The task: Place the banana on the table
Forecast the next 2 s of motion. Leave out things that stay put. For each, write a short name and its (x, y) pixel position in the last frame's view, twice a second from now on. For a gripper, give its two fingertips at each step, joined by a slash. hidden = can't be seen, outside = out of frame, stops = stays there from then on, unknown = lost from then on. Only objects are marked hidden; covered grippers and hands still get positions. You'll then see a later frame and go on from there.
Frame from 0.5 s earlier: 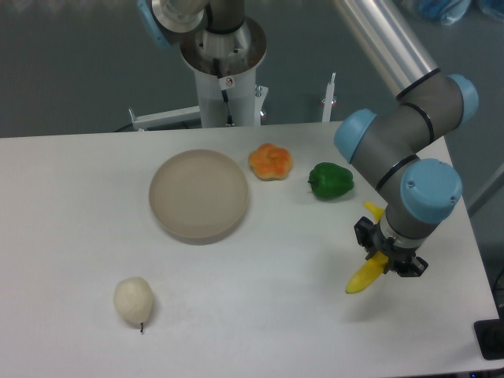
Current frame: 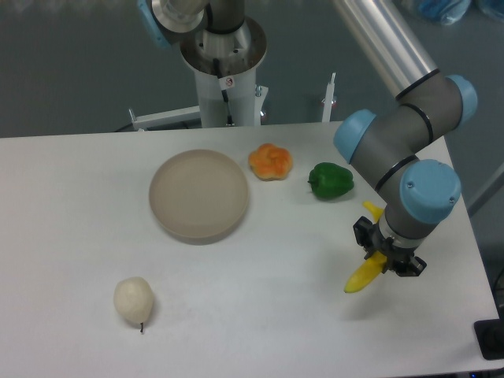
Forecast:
yellow banana: (379, 252) (353, 237) (343, 265) (333, 280) (329, 287)
gripper: (377, 262)/(377, 262) (348, 246)/(348, 246) (342, 274)/(342, 274) (346, 305)/(317, 280) (380, 294)/(343, 265)

